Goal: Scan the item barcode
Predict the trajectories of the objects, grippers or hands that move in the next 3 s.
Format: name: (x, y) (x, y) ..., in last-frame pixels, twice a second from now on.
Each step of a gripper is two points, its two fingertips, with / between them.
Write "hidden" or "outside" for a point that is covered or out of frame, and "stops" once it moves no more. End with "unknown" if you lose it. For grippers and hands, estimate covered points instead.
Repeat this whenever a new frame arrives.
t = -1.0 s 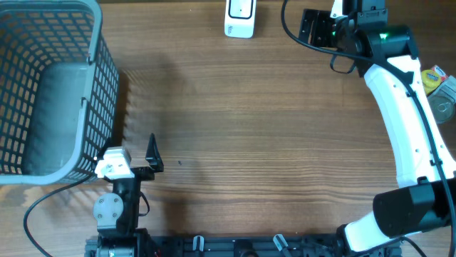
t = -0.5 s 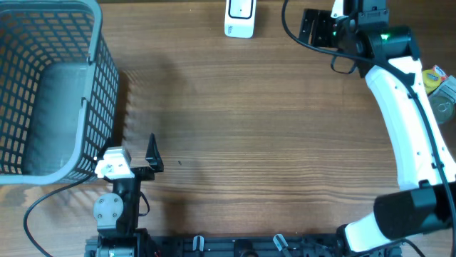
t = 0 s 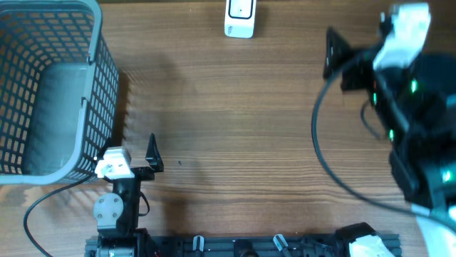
robot's right gripper: (330, 35)/(382, 30) (361, 110)/(412, 109) (337, 125)/(379, 124) (330, 131)/(371, 129) stops

